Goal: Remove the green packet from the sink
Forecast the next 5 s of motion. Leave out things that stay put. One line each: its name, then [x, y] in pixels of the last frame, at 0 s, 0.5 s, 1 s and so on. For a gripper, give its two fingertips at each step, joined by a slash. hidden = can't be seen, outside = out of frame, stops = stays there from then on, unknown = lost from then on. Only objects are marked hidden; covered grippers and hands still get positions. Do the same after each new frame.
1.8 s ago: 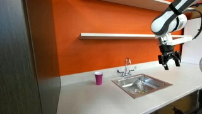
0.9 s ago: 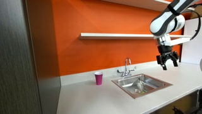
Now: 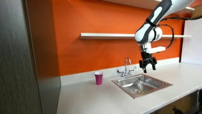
gripper: [154, 70]/[146, 73] [147, 75]/[140, 77] [145, 79]/[138, 82] [145, 82]/[138, 85] [144, 86]/[138, 88] [145, 89]/[138, 91] [145, 89]/[138, 91] [145, 89]/[138, 92] [145, 91]/[136, 93] [145, 93]/[136, 94] [145, 94]/[136, 93]

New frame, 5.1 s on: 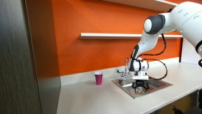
green packet: [143, 92] [143, 92] [143, 92] [143, 92] [143, 92] [142, 92] [142, 92] [142, 90] [141, 87] [140, 83] [139, 81]
gripper: [146, 93]/[136, 93] [147, 94]/[137, 93] [147, 95]/[137, 93] [148, 95]/[138, 94] [148, 95]/[139, 94] [145, 95]/[141, 95] [145, 95]/[141, 95] [144, 93]/[140, 93] [144, 89]/[140, 88] [144, 85]/[140, 85] [144, 83]/[140, 83]

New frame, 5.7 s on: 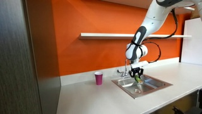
green packet: [138, 79] [134, 79] [131, 79] [123, 81] [115, 84] [113, 88] [111, 91] stops
gripper: [140, 79]/[136, 81] [136, 79]/[133, 81] [131, 79]/[128, 80] [123, 80]/[121, 82] [116, 83]/[115, 86] [113, 87]/[112, 90] [112, 89]/[110, 92] [112, 90]/[110, 93] [113, 87]/[109, 93] [116, 82]/[113, 87] [127, 82]/[122, 87]

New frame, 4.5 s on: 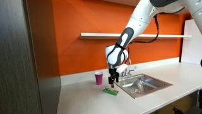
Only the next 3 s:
gripper: [117, 82]/[113, 87] [128, 82]/[123, 87] [142, 86]/[136, 90] [148, 87]/[141, 91] [152, 87]/[144, 91] [155, 87]/[146, 90] [155, 84]/[146, 87]

